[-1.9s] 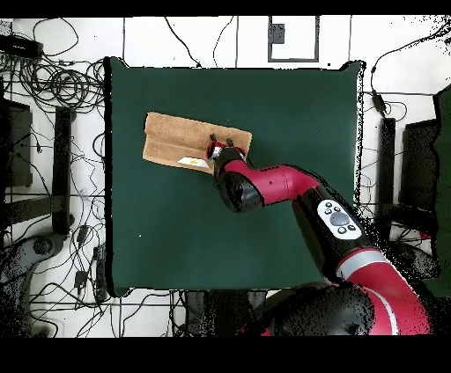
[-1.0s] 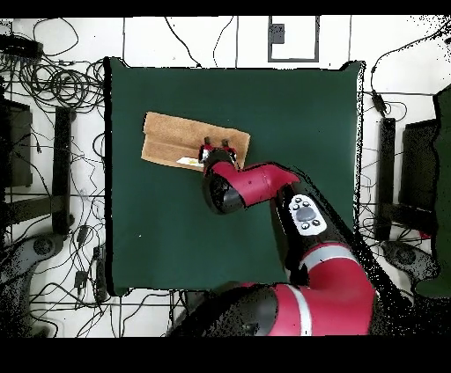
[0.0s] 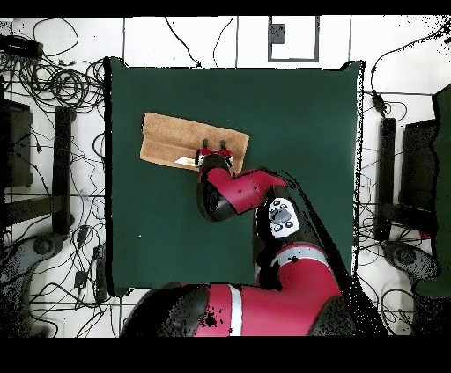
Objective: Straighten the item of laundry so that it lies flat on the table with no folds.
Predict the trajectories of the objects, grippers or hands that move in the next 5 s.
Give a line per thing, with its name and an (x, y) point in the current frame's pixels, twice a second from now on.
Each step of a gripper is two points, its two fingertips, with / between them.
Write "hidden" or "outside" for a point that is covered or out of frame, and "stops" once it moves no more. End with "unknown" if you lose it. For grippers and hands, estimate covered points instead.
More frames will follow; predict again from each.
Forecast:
gripper: (209, 140)/(222, 142) (209, 141)/(222, 142) (211, 145)/(224, 146) (208, 160)/(221, 162) (203, 170)/(215, 171) (202, 169)/(215, 170) (203, 168)/(215, 170) (206, 163)/(216, 168) (206, 162)/(215, 169) stops

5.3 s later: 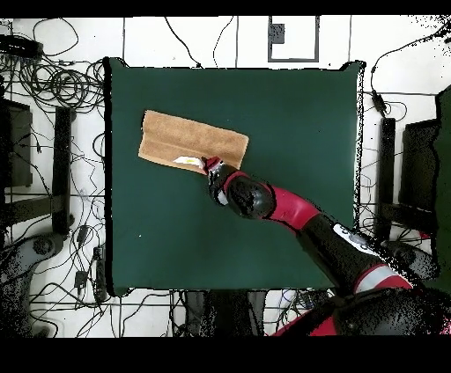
tan folded towel: (193, 146) (192, 145) (192, 145) (192, 145) (192, 145) (192, 145) (192, 145) (192, 145) (185, 145) (172, 143) (165, 142)
gripper: (205, 160)/(212, 169) (190, 175)/(198, 184) (187, 201)/(196, 209) (191, 203)/(202, 208) (199, 188)/(211, 192) (238, 163)/(251, 168) (270, 140)/(280, 148) (264, 137)/(271, 145) (240, 128)/(246, 136) (217, 121)/(223, 130) (212, 118)/(217, 127)

